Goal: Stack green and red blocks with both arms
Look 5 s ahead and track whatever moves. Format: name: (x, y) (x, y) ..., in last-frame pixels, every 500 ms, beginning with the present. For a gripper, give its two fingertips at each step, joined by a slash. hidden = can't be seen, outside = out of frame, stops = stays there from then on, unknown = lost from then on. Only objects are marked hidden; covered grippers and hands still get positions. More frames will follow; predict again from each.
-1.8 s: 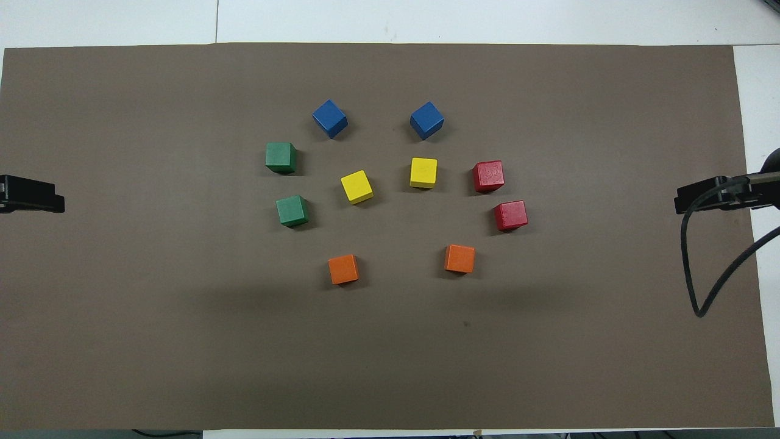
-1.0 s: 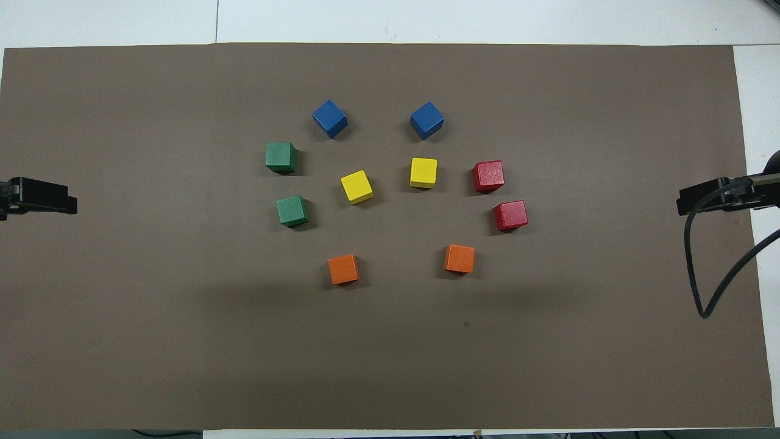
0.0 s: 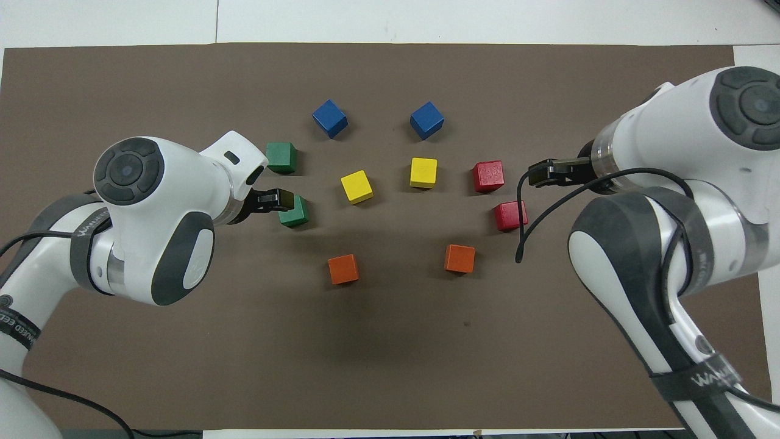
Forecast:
green block: (291, 211) (291, 211) (291, 211) (291, 211) (291, 211) (228, 193) (141, 192) (89, 208) (95, 216) stops
red block: (511, 216) (511, 216) (511, 216) (511, 216) (511, 216) (568, 188) (604, 175) (606, 181) (603, 183) (603, 183) hidden
robot's left gripper: (282, 204)/(235, 208) (296, 201)/(253, 208) (309, 206)/(267, 213) (315, 209)/(274, 216) (312, 213)/(289, 217) (260, 190)/(235, 196) (150, 196)/(123, 201) (96, 219)/(70, 221) (112, 222)/(88, 222) (115, 223)/(87, 222) (110, 215)/(68, 212)
robot's right gripper: (596, 180)/(541, 181) (565, 186)/(516, 187) (547, 204)/(502, 206) (536, 209)/(493, 212) (528, 212)/(490, 215) (576, 180)/(550, 183) (620, 170)/(596, 172) (617, 176)/(593, 179) (615, 179)/(588, 182) (640, 169)/(595, 174) (553, 150)/(504, 154)

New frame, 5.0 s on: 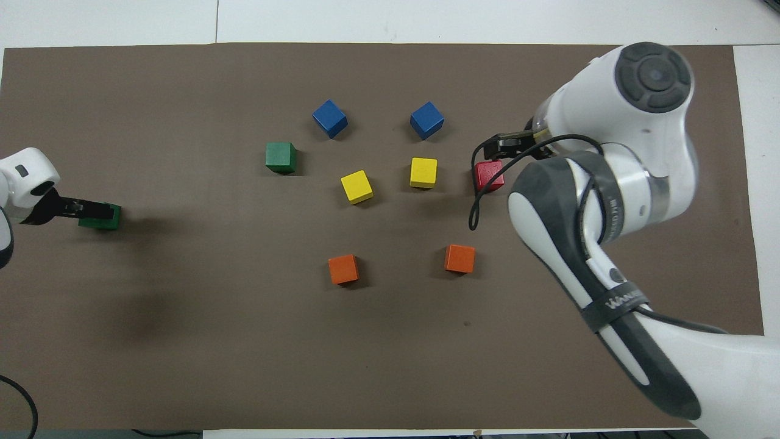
green block: (280, 157) (280, 157) (280, 157) (280, 157) (280, 157) (280, 157) (262, 153) (183, 165) (85, 195) (73, 212) (77, 214)
red block: (489, 176) (489, 176) (489, 176) (489, 176) (505, 169) (579, 159) (635, 157) (628, 162) (625, 168) (620, 171) (616, 174)
robot's left gripper: (108, 213)/(65, 210) (142, 156)/(94, 155) (228, 142)/(181, 142) (273, 138)/(229, 136) (291, 141)/(249, 138) (299, 153)/(259, 150) (290, 154)/(266, 152) (185, 146)/(157, 146) (98, 190)/(71, 188) (88, 207)/(62, 205) (92, 208)/(66, 206)
robot's right gripper: (546, 151)/(496, 155) (523, 153)/(478, 155) (513, 160)/(470, 160) (510, 172)/(468, 172) (506, 178)/(482, 178) (603, 155)/(573, 158) (649, 156)/(620, 160) (641, 169)/(614, 173) (637, 172)/(610, 175) (630, 174)/(604, 178) (627, 177)/(601, 181)

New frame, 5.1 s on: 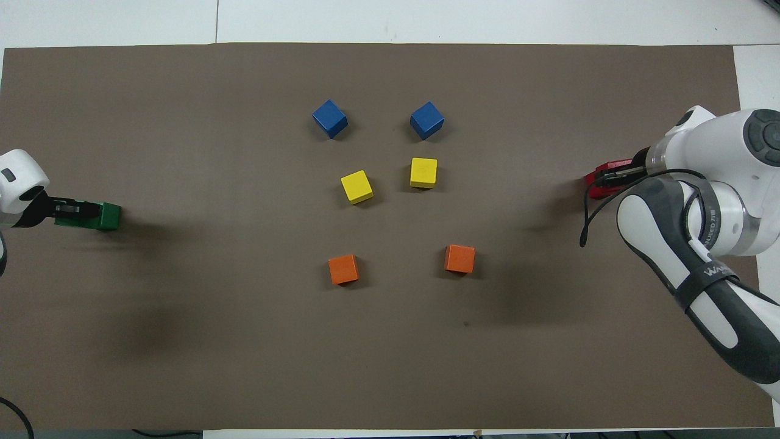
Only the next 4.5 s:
robot's left gripper: (93, 209)/(67, 207) (94, 211)/(68, 209) (95, 208)/(50, 204) (45, 178)/outside (37, 166)/outside (30, 178)/outside (55, 180)/outside (54, 179)/outside (54, 177)/outside (46, 178)/outside
robot's right gripper: (627, 178)/(601, 181) (626, 178)/(600, 182) (626, 178)/(600, 181) (638, 175)/(594, 181) (647, 175)/(602, 181) (705, 193)/(646, 203) (736, 205)/(671, 216) (730, 191)/(667, 201) stops

